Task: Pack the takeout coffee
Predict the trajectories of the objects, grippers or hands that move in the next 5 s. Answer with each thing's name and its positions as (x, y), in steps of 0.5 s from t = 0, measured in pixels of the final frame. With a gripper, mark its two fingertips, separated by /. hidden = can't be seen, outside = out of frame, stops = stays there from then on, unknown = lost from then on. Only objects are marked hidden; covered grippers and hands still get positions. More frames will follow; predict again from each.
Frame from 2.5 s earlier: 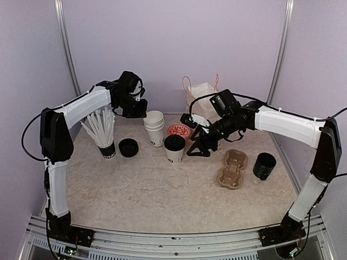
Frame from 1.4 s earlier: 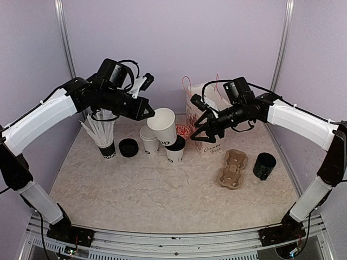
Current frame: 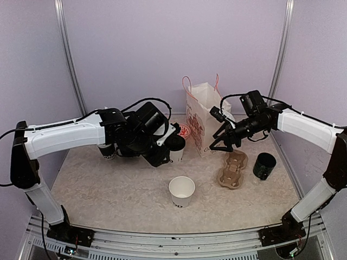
robot's left gripper: (161, 155)/(167, 161) (129, 147)/(137, 153) (128, 151)/(135, 158) (129, 146)/(136, 152) (129, 147)/(137, 153) (127, 141)/(135, 146) (126, 145)/(135, 151) (127, 148)/(136, 154) (128, 149)/(136, 155) (127, 150)/(136, 156) (136, 142)/(140, 145)

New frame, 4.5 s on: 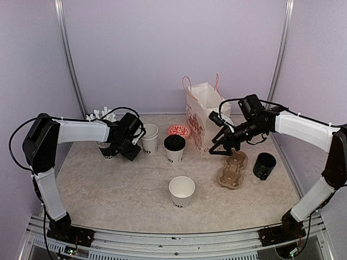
black plastic lid: (128, 147) (128, 147) (128, 147) (128, 147) (128, 148) (128, 149) (127, 149) (126, 149) (125, 148) (125, 148) (134, 135)
stack of white paper cups: (149, 139) (149, 139) (155, 131) stops
robot's left gripper: (127, 150)/(136, 156) (137, 142)/(141, 144) (147, 133)/(151, 135) (133, 141)/(141, 144) (126, 151)/(134, 155) (126, 152)/(133, 157) (129, 154)/(132, 155) (131, 150)/(134, 152) stops

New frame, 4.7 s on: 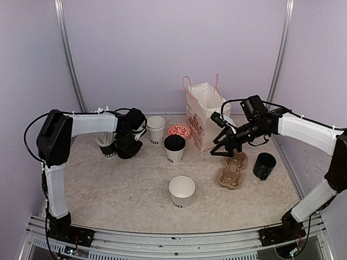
black plastic lid: (125, 148) (139, 128) (153, 108) (163, 98) (170, 96) (172, 98) (172, 99) (177, 112) (183, 130) (189, 147) (188, 163)
robot's left gripper: (131, 151)/(133, 153) (133, 148)/(134, 149) (156, 115)/(157, 116) (169, 106)/(170, 106) (170, 97)/(170, 97) (172, 99)/(172, 99) (173, 100)/(173, 100) (173, 100)/(173, 100) (166, 114)/(169, 115) (148, 143)/(155, 145) (154, 181)/(162, 185)
robot's right gripper: (212, 153)/(215, 142) (212, 153)/(215, 142) (210, 139)/(212, 128) (200, 110)/(199, 102) (181, 105)/(178, 100) (176, 106)/(171, 101) (175, 104)/(170, 102) (175, 104)/(171, 102) (178, 117)/(177, 112) (194, 154)/(190, 139) (195, 182)/(189, 165)

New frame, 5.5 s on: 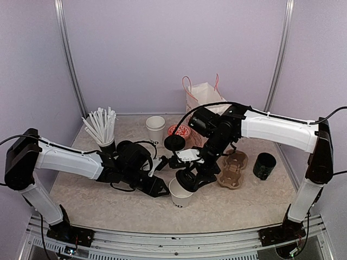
black plastic lid: (187, 180) (186, 183) (185, 185) stops
robot's left gripper: (162, 190)/(169, 193) (165, 189)/(172, 192) (166, 190)/(172, 192) (161, 188)/(168, 190) (156, 182)/(164, 183) (162, 168)/(170, 171) (164, 174)/(177, 179) (167, 181)/(179, 187) (171, 183)/(181, 188) (172, 185)/(178, 188) (171, 175)/(181, 179)
robot's right gripper: (194, 188)/(188, 172) (194, 191)/(187, 175) (192, 193)/(185, 177) (192, 196)/(185, 177) (196, 195)/(189, 174) (202, 171)/(203, 156) (197, 177)/(198, 167) (195, 181)/(196, 173) (193, 187)/(193, 180) (191, 189)/(192, 185) (192, 186)/(193, 179)

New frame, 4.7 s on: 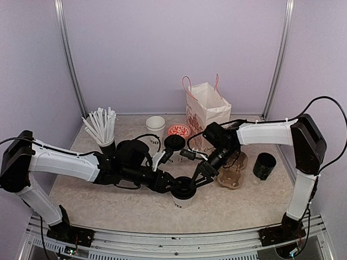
white paper cup: (183, 193) (183, 192) (183, 192) (183, 192) (178, 188) (163, 165) (154, 156) stops
black plastic lid: (183, 187) (184, 186) (184, 186) (183, 186) (178, 182) (162, 158) (154, 149) stops
robot's left gripper: (171, 182)/(179, 186) (172, 160)/(183, 165) (145, 116)/(162, 118) (147, 111)/(164, 113) (146, 111)/(162, 113) (123, 102)/(142, 101) (119, 103)/(139, 101) (121, 103)/(139, 103) (132, 104)/(149, 106) (135, 107)/(153, 110) (136, 109)/(154, 112)
robot's right gripper: (191, 188)/(192, 184) (193, 180)/(194, 170) (192, 187)/(185, 165) (188, 196)/(181, 175) (180, 189)/(176, 172) (160, 166)/(161, 150) (153, 156)/(157, 141) (156, 147)/(161, 129) (208, 82)/(217, 71) (213, 96)/(224, 88) (221, 93)/(224, 91)

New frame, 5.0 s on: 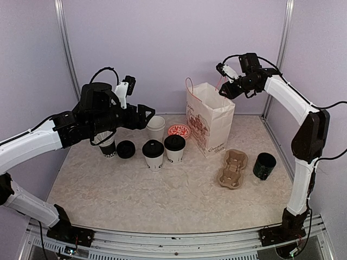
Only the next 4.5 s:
white paper bag with orange handles: (209, 119) (213, 116) (221, 99) (216, 149) (213, 168) (192, 168) (186, 167) (185, 164) (189, 161) (181, 160)
robot's left gripper: (136, 109)/(154, 112) (135, 103)/(153, 106) (129, 83)/(147, 87) (132, 60)/(150, 68) (162, 106)/(178, 122) (153, 121)/(168, 137) (167, 121)/(181, 139) (176, 128)/(182, 140) (176, 136)/(177, 138) (171, 138)/(172, 139)
robot's right gripper: (221, 93)/(224, 91) (221, 89)/(221, 89) (228, 70)/(228, 70) (223, 101)/(223, 101) (202, 124)/(202, 124) (192, 132)/(192, 132) (189, 135)/(189, 135) (190, 137)/(189, 137) (196, 138)/(193, 127) (235, 141)/(235, 134)

